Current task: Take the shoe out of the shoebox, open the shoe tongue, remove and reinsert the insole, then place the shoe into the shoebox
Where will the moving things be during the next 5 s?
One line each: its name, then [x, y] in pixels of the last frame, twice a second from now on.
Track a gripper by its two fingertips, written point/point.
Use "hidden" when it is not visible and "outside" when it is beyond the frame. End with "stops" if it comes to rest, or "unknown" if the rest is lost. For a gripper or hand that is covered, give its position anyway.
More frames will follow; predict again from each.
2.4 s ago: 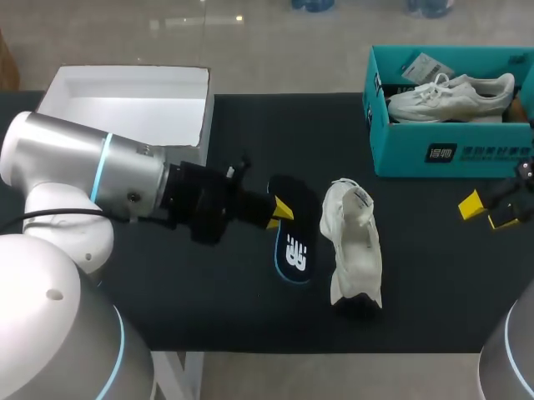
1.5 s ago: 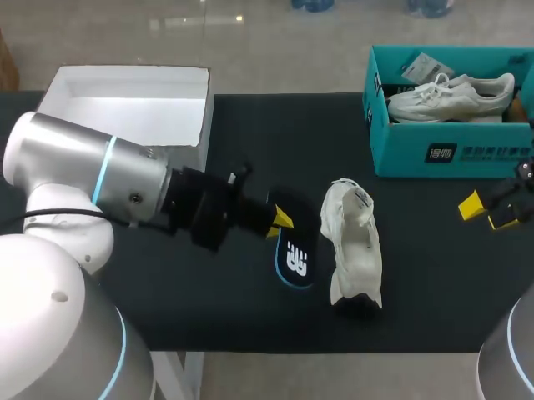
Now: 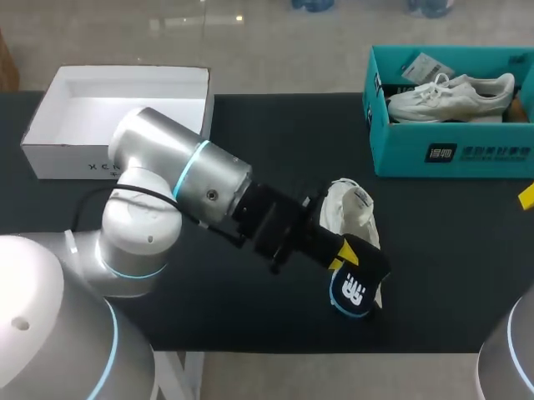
black insole with blue edge: [360, 273] [363, 264] [363, 267] [359, 252] [355, 240] [357, 244] [356, 243] [355, 241] [352, 235] stops
robot's left gripper: [357, 266]/[356, 267] [360, 258]/[359, 258] [359, 261]/[359, 261] [353, 253]/[352, 254] [350, 244]/[349, 245] [351, 239]/[346, 247] [355, 240]/[347, 254] [350, 248]/[350, 248] [346, 237]/[346, 238] [348, 234]/[342, 245] [356, 233]/[345, 253]

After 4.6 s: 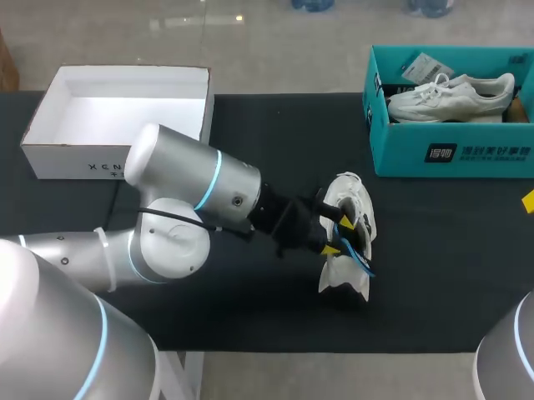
robot's left gripper: [350, 231]/[340, 248] [356, 238]/[347, 252] [347, 239]/[346, 239] [340, 242]/[339, 242] [348, 225]/[336, 242] [343, 212]/[323, 252] [343, 232]/[336, 245] [346, 232]/[337, 246] [345, 242]/[344, 242] [349, 234]/[349, 235] [350, 234]/[349, 234]

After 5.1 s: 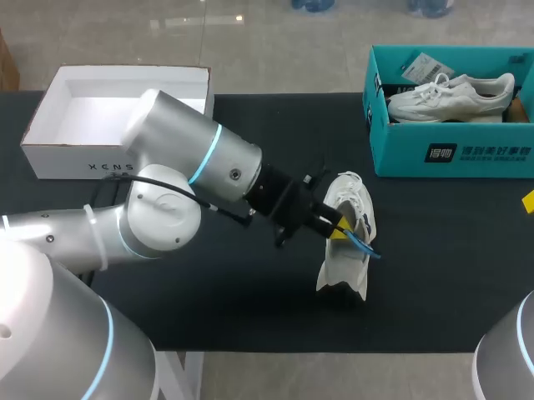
black insole with blue edge: [356, 238] [348, 251] [349, 251] [348, 251] [347, 252] [349, 249] [352, 247] [354, 244] [350, 243] [344, 247] [342, 245]
robot's left gripper: [350, 235]/[350, 235] [345, 246]/[342, 251] [350, 233]/[339, 252] [344, 230]/[334, 245] [346, 235]/[339, 247] [349, 234]/[341, 246] [347, 237]/[342, 245] [348, 237]/[347, 238] [346, 234]/[346, 235] [340, 242]/[340, 243] [338, 242]/[337, 243]

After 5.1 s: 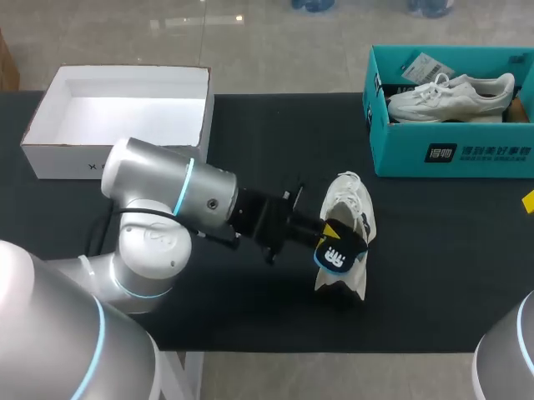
black insole with blue edge: [341, 244] [344, 239] [347, 242] [349, 241] [349, 240] [349, 239] [348, 236] [346, 233] [348, 234] stops
robot's left gripper: [337, 241]/[337, 242] [339, 237]/[338, 239] [349, 231]/[343, 244] [342, 242]/[342, 243] [345, 232]/[345, 233] [351, 222]/[342, 238] [347, 239]/[343, 245] [340, 235]/[340, 235] [345, 238]/[341, 244] [342, 238]/[338, 246] [345, 237]/[345, 237]

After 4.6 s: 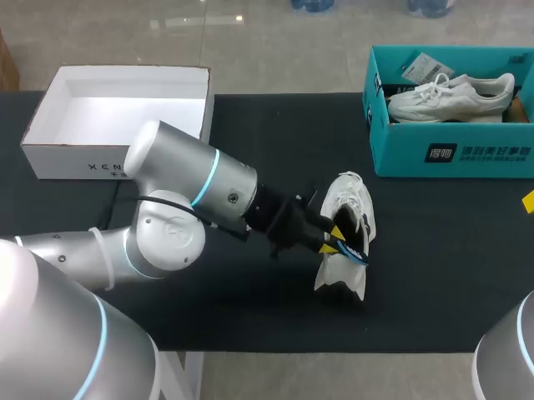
robot's left gripper: [342, 241]/[338, 248] [346, 234]/[346, 234] [341, 239]/[341, 239] [345, 233]/[337, 243] [347, 239]/[338, 251] [348, 241]/[348, 242] [343, 249]/[342, 249] [351, 228]/[334, 247] [355, 217]/[320, 243] [356, 223]/[315, 242] [348, 233]/[323, 242]

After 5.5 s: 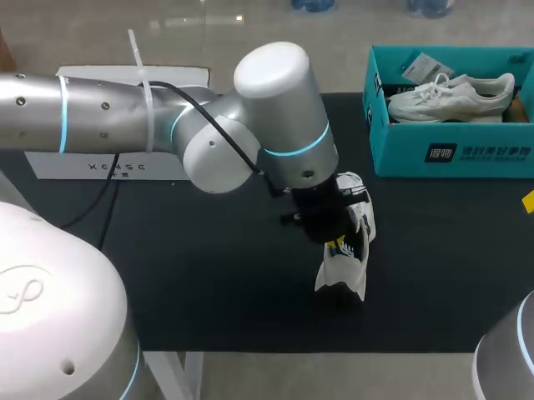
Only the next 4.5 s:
robot's left gripper: [337, 244]/[337, 244] [335, 241]/[335, 241] [331, 247]/[331, 247] [340, 246]/[340, 246] [341, 256]/[341, 256] [347, 269]/[347, 269] [352, 245]/[352, 245] [354, 235]/[353, 235] [364, 229]/[333, 235] [378, 204]/[335, 213]

